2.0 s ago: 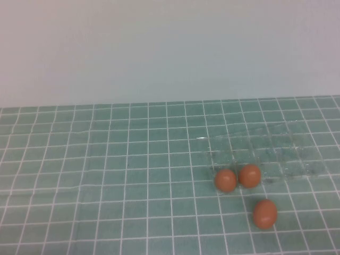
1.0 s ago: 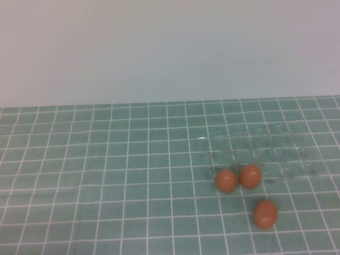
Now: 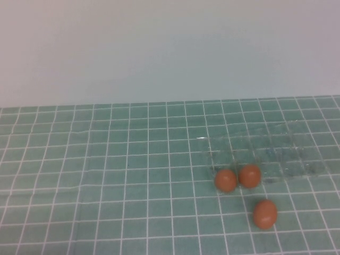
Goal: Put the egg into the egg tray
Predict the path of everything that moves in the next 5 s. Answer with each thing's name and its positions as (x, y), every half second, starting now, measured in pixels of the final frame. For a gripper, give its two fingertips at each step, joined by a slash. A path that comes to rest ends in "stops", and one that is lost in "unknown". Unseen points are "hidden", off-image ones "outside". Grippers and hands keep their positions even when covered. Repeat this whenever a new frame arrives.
brown egg: (265, 214) (265, 214) (265, 214) (265, 214) (265, 214) (265, 214) (266, 214) (274, 206) (302, 156) (284, 112) (268, 103)
robot's right gripper: outside (312, 213)/(312, 213) (258, 205)/(286, 206) (261, 207)/(291, 209) (248, 199)/(276, 204) (251, 208)/(279, 213) (257, 208)/(277, 210) (263, 207)/(283, 208) (297, 149)/(319, 146) (271, 105)/(290, 101) (264, 107)/(282, 101)

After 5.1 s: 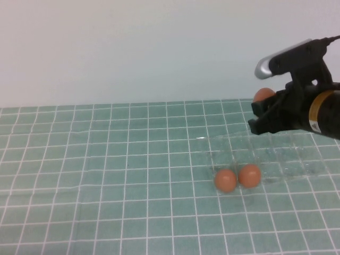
brown egg: (265, 101) (286, 111) (280, 115) (277, 140) (275, 156) (275, 158) (275, 160) (273, 166) (274, 167) (275, 166) (272, 171)
robot's right gripper: (258, 107)/(276, 99) (278, 114)/(294, 108) (274, 119)/(289, 111) (261, 156)/(274, 146) (267, 164)/(281, 156) (268, 165)/(282, 157) (269, 167)/(282, 159) (266, 173)/(279, 165) (267, 174)/(281, 165) (266, 174)/(282, 164) (266, 171)/(283, 160)

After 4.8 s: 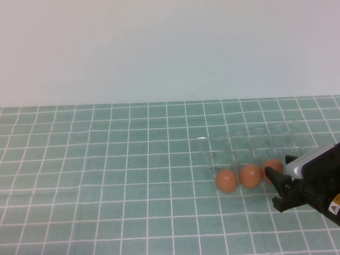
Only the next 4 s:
robot's right gripper: (266, 174)/(283, 163) (269, 155)/(286, 144) (339, 81)/(339, 80) outside outside outside outside stops

